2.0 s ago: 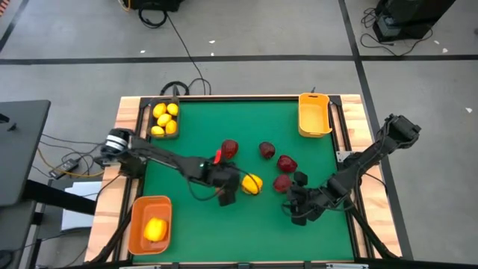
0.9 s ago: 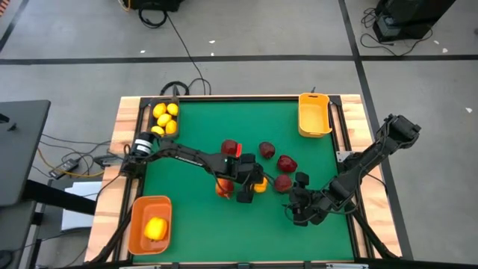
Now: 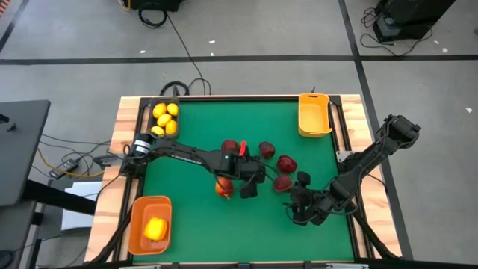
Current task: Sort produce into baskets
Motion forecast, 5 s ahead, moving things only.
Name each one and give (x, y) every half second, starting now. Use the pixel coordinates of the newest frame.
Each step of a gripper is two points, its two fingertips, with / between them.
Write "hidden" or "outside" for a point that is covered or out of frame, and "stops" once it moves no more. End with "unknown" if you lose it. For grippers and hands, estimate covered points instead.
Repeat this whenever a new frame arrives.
yellow bell pepper: (248, 171) (226, 170) (197, 188) (173, 205) (160, 213) (155, 215) (155, 214) stops
red apple: (229, 149) (229, 149) (229, 149) (229, 149) (229, 149) (229, 149) (229, 149) (229, 149) (229, 149) hidden (254, 140)
robot's left gripper: (252, 163)/(255, 179) (231, 169)/(235, 185) (199, 184)/(205, 200) (176, 208)/(179, 226) (160, 213)/(166, 231) (145, 206)/(154, 221) (141, 202)/(153, 220) (162, 190)/(171, 210) (181, 166)/(191, 185) (190, 160)/(198, 178) (199, 157)/(207, 174)
robot's right gripper: (282, 204)/(284, 192) (282, 202)/(284, 191) (281, 201)/(283, 189) (278, 194)/(280, 183) (276, 190)/(279, 179) (271, 186)/(275, 175) (268, 182)/(272, 172) (252, 161)/(257, 151) (235, 159)/(235, 142) (234, 160)/(227, 143) (241, 155)/(235, 141)

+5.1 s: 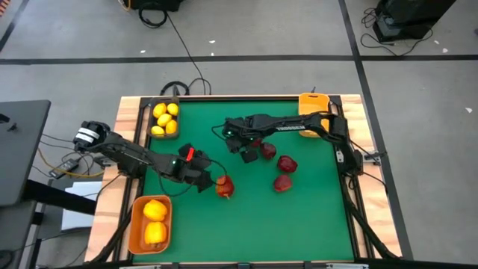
red apple: (254, 140) (252, 137) (251, 136) (253, 134) (265, 134) (263, 133) (262, 132) (262, 129) (274, 122) (299, 112) (311, 117)
robot's left gripper: (202, 155)/(211, 171) (220, 156)/(227, 173) (218, 155)/(225, 172) (220, 143)/(227, 159) (218, 138)/(227, 154) (218, 138)/(227, 153) (219, 137)/(228, 153) (219, 137)/(229, 153) (217, 143)/(227, 158) (218, 143)/(228, 157) (222, 142)/(230, 157)
robot's right gripper: (240, 153)/(235, 138) (250, 131)/(254, 117) (248, 135)/(250, 120) (247, 140)/(249, 125) (250, 140)/(253, 127) (258, 137)/(257, 122) (263, 140)/(261, 124) (260, 137)/(260, 124) (271, 128)/(273, 115) (294, 112)/(303, 100) (303, 116)/(317, 105)

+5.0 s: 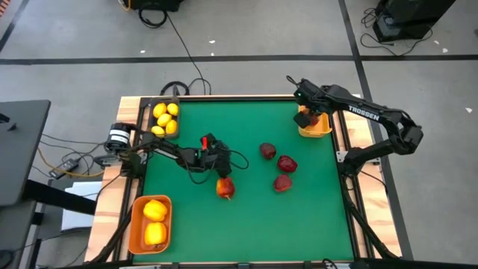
red apple: (311, 117) hidden (318, 110) (318, 110) (318, 110) (318, 110) (318, 110) (318, 110) (318, 110) (318, 110) hidden
red-orange apple: (226, 188) (226, 190) (226, 191) (231, 190) (249, 173) (277, 147) (288, 146) (288, 147) (290, 146) (296, 137) hidden
robot's left gripper: (222, 142)/(230, 157) (228, 147)/(232, 165) (228, 178)/(224, 198) (231, 183)/(227, 201) (249, 164)/(247, 181) (283, 137)/(282, 155) (290, 135)/(289, 153) (291, 136)/(290, 155) (290, 137)/(290, 156) (273, 137)/(274, 156) (265, 140)/(265, 159)
robot's right gripper: (303, 116)/(317, 105) (292, 124)/(304, 112) (283, 149)/(293, 135) (273, 165)/(280, 150) (279, 177)/(288, 161) (302, 163)/(316, 150) (300, 152)/(312, 141) (287, 155)/(299, 141) (288, 153)/(297, 142) (299, 135)/(311, 128) (309, 113)/(325, 106)

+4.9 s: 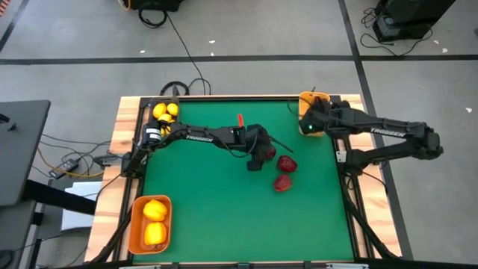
small dark maroon fruit: (268, 152) (269, 152) (270, 152) (275, 149) (279, 151) (284, 146) (301, 124) hidden hidden (307, 115) (307, 115)
dark red apple: (287, 164) (287, 164) (287, 164) (287, 164) (287, 164) (287, 164) (287, 164) (287, 164) (287, 164) (287, 164) (288, 150)
robot's left gripper: (264, 141)/(264, 159) (267, 142)/(265, 160) (269, 144)/(268, 158) (269, 140)/(269, 152) (277, 146)/(276, 160) (273, 146)/(272, 163) (257, 146)/(259, 164) (241, 144)/(245, 162) (235, 147)/(241, 165) (233, 163)/(236, 182) (229, 165)/(234, 184)
robot's right gripper: (310, 115)/(326, 108) (301, 120)/(318, 111) (295, 136)/(309, 125) (279, 158)/(288, 145) (274, 157)/(283, 144) (279, 151)/(286, 142) (300, 123)/(313, 118) (302, 115)/(318, 110) (289, 137)/(301, 126) (283, 169)/(291, 154) (285, 171)/(291, 159)

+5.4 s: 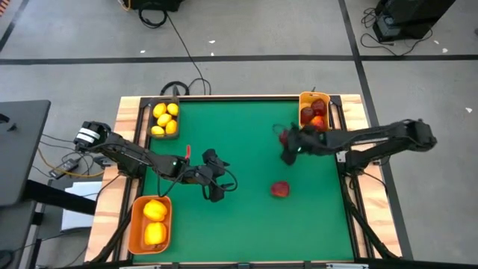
dark red apple: (288, 138) (297, 131) (306, 125) hidden (310, 122) stops
matte red apple: (280, 189) (280, 189) (280, 189) (280, 189) (280, 189) (279, 189) (276, 181) (284, 151) (308, 102) stops
robot's left gripper: (230, 165)/(234, 184) (231, 168)/(234, 187) (234, 168)/(236, 187) (233, 168)/(235, 187) (233, 166)/(236, 185) (234, 166)/(237, 185) (234, 161)/(239, 180) (224, 138)/(231, 157) (218, 124)/(226, 142) (215, 123)/(224, 140) (200, 117)/(210, 133)
robot's right gripper: (282, 148)/(290, 139) (300, 109)/(313, 108) (293, 105)/(306, 104) (292, 115)/(305, 112) (281, 174)/(287, 162) (281, 197)/(283, 182) (279, 195)/(281, 184) (276, 157)/(281, 148) (300, 107)/(310, 105) (305, 98)/(321, 97) (292, 108)/(303, 101)

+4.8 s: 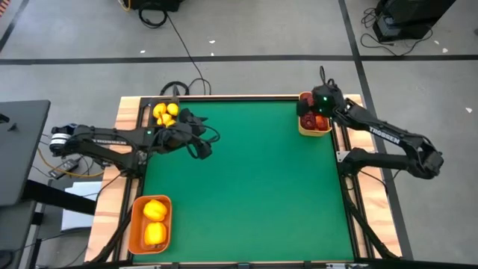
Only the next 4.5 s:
robot's left gripper: (209, 119)/(218, 136) (193, 121)/(200, 138) (186, 127)/(190, 143) (177, 128)/(181, 140) (179, 134)/(181, 140) (181, 136)/(182, 141) (184, 141)/(184, 145) (187, 150)/(187, 154) stops
robot's right gripper: (299, 100)/(313, 97) (279, 125)/(284, 114) (279, 134)/(279, 133) (296, 138)/(296, 138) (300, 140)/(300, 140) (299, 145)/(299, 145) stops

